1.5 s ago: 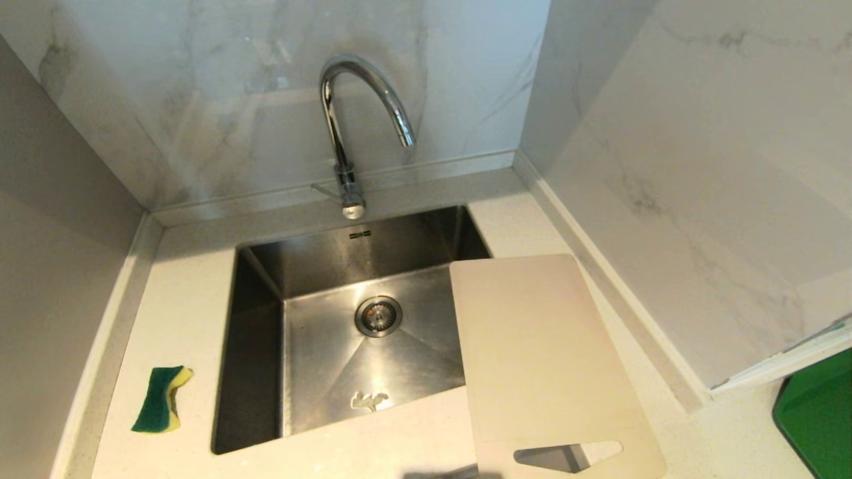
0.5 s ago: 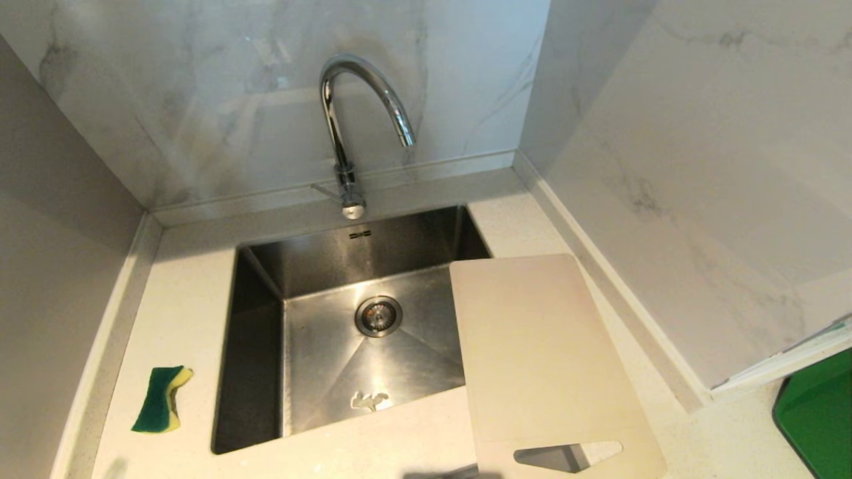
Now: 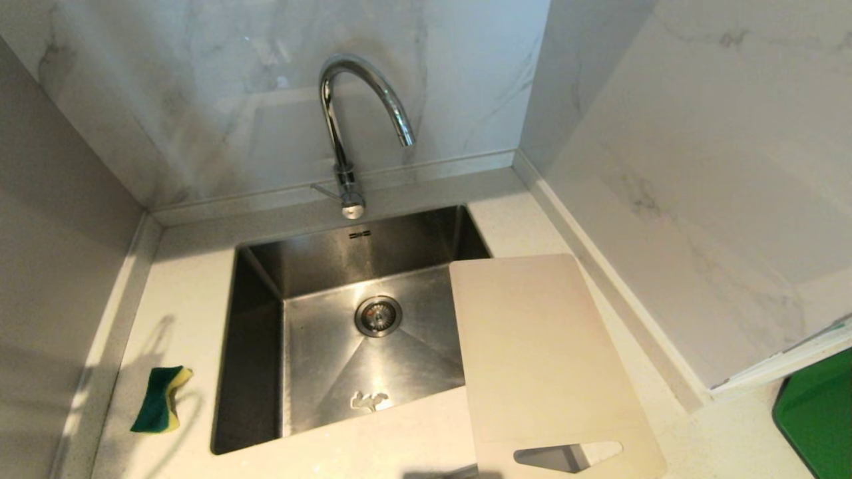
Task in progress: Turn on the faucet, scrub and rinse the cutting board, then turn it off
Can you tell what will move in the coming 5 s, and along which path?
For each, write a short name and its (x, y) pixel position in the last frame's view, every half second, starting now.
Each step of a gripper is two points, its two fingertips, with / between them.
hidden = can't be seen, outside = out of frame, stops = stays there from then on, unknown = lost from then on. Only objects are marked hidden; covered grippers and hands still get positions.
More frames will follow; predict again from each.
robot's left gripper: outside outside (88, 61)/(90, 60) (197, 98)/(198, 97) (235, 120)/(236, 119) (270, 157)/(271, 157) (287, 177)/(288, 176) (286, 182)/(304, 170) (297, 189)/(333, 166) (300, 196)/(343, 167) (303, 206)/(348, 175)

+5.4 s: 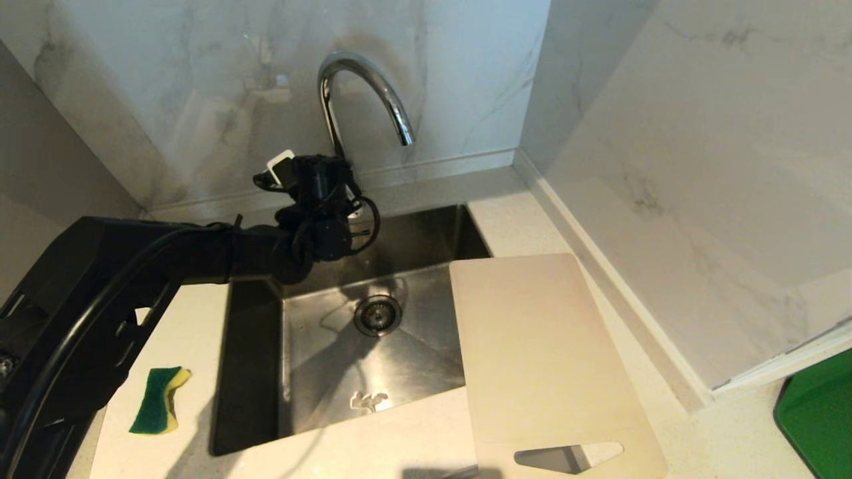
robot's left gripper: (302, 212)/(347, 181) (306, 205)/(353, 174) (294, 208)/(340, 178) (292, 214)/(338, 186) (288, 215)/(333, 186) (279, 215)/(323, 187) (277, 219)/(320, 190) (273, 223)/(317, 194) (278, 232)/(321, 202) (281, 235)/(324, 205) (285, 239)/(327, 208)

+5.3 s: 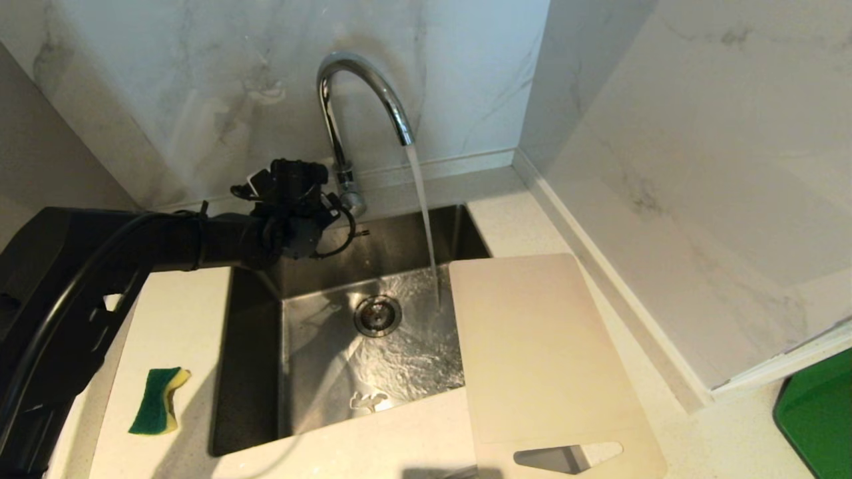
robot's left gripper: (285, 236)/(327, 204) (275, 202)/(317, 165) (242, 170)/(289, 131) (181, 146)/(221, 123) (92, 196)/(93, 195) (73, 349)/(75, 349) (103, 408)/(105, 408) (107, 407)/(143, 400) (110, 408)/(170, 397) (123, 402)/(188, 389) (122, 402)/(189, 389)

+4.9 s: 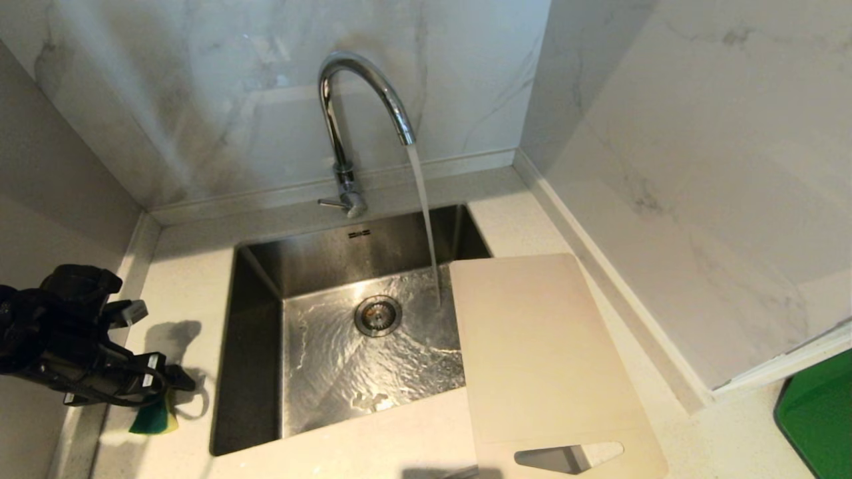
green and yellow sponge: (160, 399) (160, 399) (161, 392) (150, 354) (123, 292) (94, 260) (76, 251) (65, 253) (45, 259) (0, 321) hidden
robot's left gripper: (123, 401)/(189, 388) (142, 402)/(176, 395) (165, 388)/(166, 388) (156, 352)/(158, 351) (128, 286)/(130, 285) (96, 255)/(97, 255) (79, 248)/(81, 247) (69, 249)/(71, 248) (50, 257)/(52, 256) outside outside

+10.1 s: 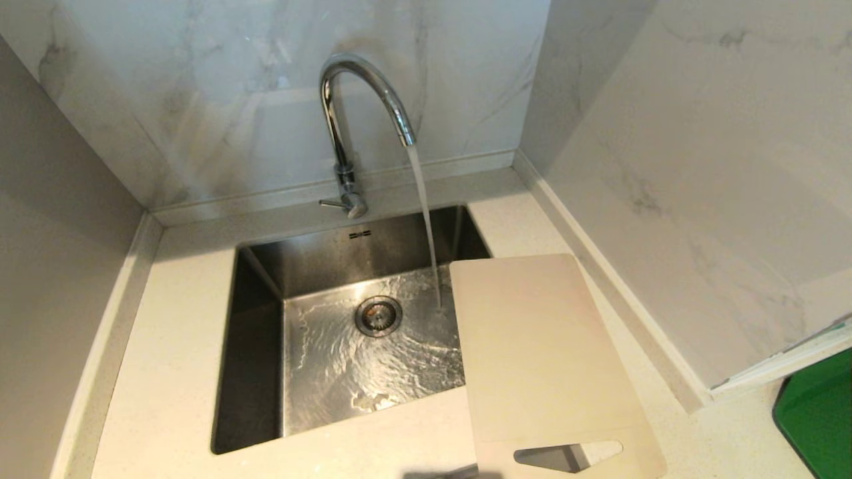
robot's right gripper: outside outside outside (709, 229)/(710, 229) (614, 382)/(633, 358) (573, 426)/(606, 384) (590, 463)/(618, 400) (597, 478)/(610, 397) outside/(598, 415) outside/(585, 442) outside/(581, 447)

